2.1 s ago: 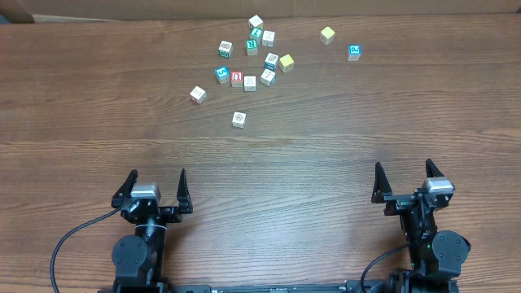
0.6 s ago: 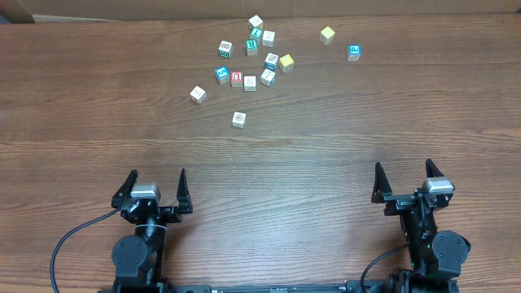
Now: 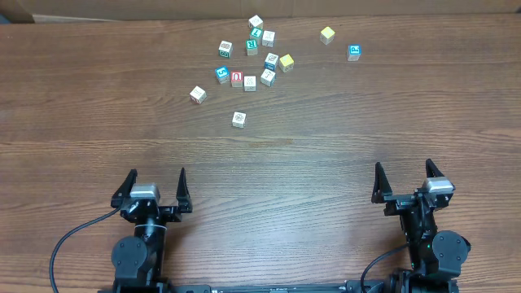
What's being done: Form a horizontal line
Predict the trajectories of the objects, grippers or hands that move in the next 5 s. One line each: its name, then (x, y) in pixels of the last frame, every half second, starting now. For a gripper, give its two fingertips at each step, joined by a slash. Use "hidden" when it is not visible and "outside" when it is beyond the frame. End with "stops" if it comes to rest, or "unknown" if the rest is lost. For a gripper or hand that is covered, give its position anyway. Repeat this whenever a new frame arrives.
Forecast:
blue number 5 block: (222, 74) (222, 74) (222, 74) (222, 74) (222, 74) hidden (198, 64) (192, 116) hidden hidden (184, 133)
robot's left gripper: (136, 171)/(180, 170) (124, 163)/(176, 168) (111, 91)/(167, 100) (183, 77)/(216, 85) (198, 63)/(222, 83) (221, 60)/(226, 66) (176, 40)/(188, 46) (92, 85)/(106, 87) (160, 119)/(195, 120) (171, 121)/(204, 126) (182, 134)/(185, 135)

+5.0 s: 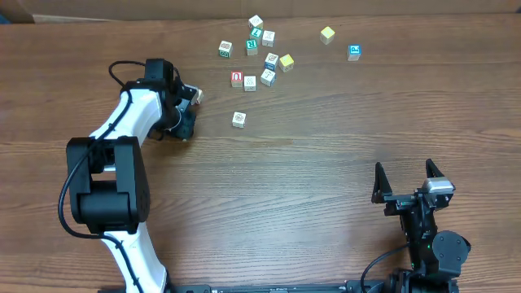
blue number 5 block: (186, 133) (160, 126) hidden hidden hidden hidden hidden (103, 164) (103, 164) (103, 164) hidden
robot's left gripper: (182, 131)/(186, 132) (135, 113)/(141, 114) (115, 159)/(121, 158) (115, 173)/(120, 174) (90, 172)/(96, 172) (99, 162)/(104, 162) (99, 160)/(114, 160) (62, 101)/(103, 101) (138, 57)/(175, 66) (181, 95)/(211, 104) (190, 103)/(194, 104)

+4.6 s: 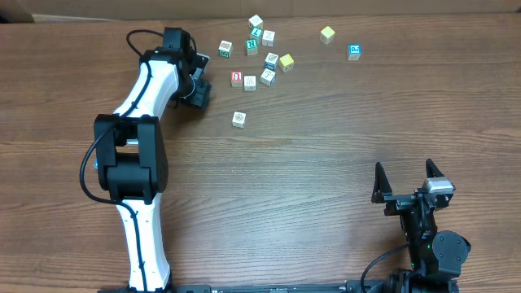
white block with red side: hidden (177, 104) hidden hidden hidden hidden (127, 169) stops
robot's left gripper: (187, 96)/(206, 101) (185, 108)/(189, 109) (149, 83)/(154, 84) (140, 129)/(145, 129) (149, 173)/(153, 173) (126, 173)/(134, 173) (118, 174)/(135, 175) (92, 109)/(137, 103) (74, 102)/(125, 90) (45, 124)/(95, 102) (47, 128)/(96, 106)
robot's right gripper: (380, 163)/(426, 159) (380, 163)/(426, 159) (381, 163)/(426, 159) (380, 163)/(424, 160) (370, 167)/(408, 160) (358, 175)/(394, 161) (359, 174)/(396, 159) (357, 175)/(389, 160) (331, 120)/(358, 119) (265, 90)/(293, 85) (260, 58)/(284, 65)

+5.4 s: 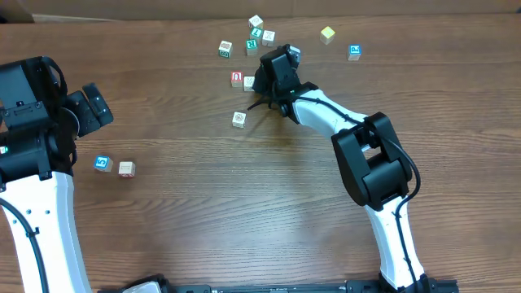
robot's left gripper: (45, 125)/(95, 103) (46, 125)/(95, 103) outside/(42, 130) (9, 178)/(27, 133) (12, 176)/(29, 131) (13, 175)/(31, 130) (18, 170)/(37, 127) stops
robot's right gripper: (260, 74)/(277, 80) (267, 78)/(275, 80) (222, 97)/(231, 96) (157, 151)/(165, 151) (142, 163)/(153, 162) (148, 155)/(167, 153) (244, 65)/(275, 68) (239, 101)/(272, 98) (237, 92)/(262, 84) (246, 84)/(252, 82) (237, 78)/(244, 76)

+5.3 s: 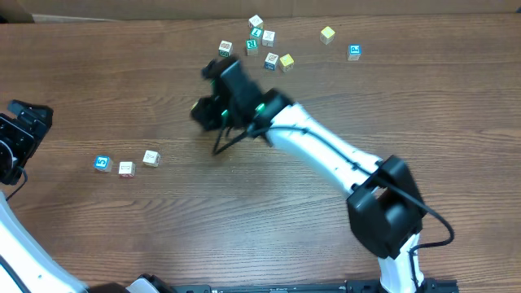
white picture block: (199, 108) hidden hidden hidden (165, 156) (165, 156) (165, 156) (164, 157) (163, 157) (161, 158) (159, 160)
robot's left gripper: (27, 149)/(48, 112) (36, 142)/(60, 106) (38, 142)/(61, 106) (38, 142)/(61, 106) (39, 139)/(58, 110) (57, 137)/(57, 137) (66, 150)/(66, 150) (75, 135)/(75, 135) (88, 147)/(88, 147) (90, 155)/(90, 155) (91, 155)/(91, 155)
robot's right gripper: (194, 118)/(202, 117) (179, 155)/(186, 157) (171, 151)/(178, 153) (160, 149)/(178, 157) (166, 136)/(198, 150) (197, 152)/(197, 152) (181, 152)/(181, 152) (179, 155)/(179, 155) (178, 150)/(178, 150) (171, 155)/(171, 155) (171, 160)/(171, 160)

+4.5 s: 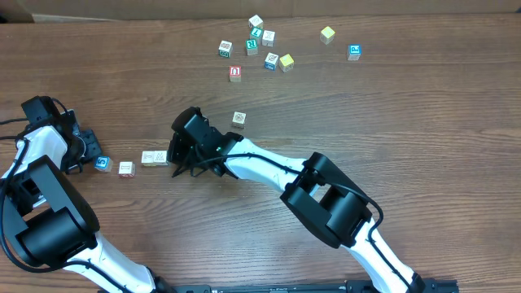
white block with red side: (127, 169) (127, 169) (127, 169) (127, 169) (127, 169) (127, 169) (127, 169) (127, 166) (127, 162) (128, 158) (129, 155)
robot's left gripper: (90, 155)/(90, 155) (91, 155)/(91, 155) (88, 166)/(88, 166) (73, 154)/(73, 154) (106, 174)/(106, 174) (122, 192)/(122, 192) (123, 186)/(123, 186) (125, 177)/(125, 177) (123, 172)/(123, 172) (125, 167)/(125, 167) (127, 165)/(127, 165)
robot's right gripper: (171, 155)/(171, 155) (171, 160)/(171, 160) (187, 190)/(187, 190) (177, 188)/(177, 188) (250, 170)/(250, 170) (271, 150)/(274, 151) (270, 148)/(273, 149) stops

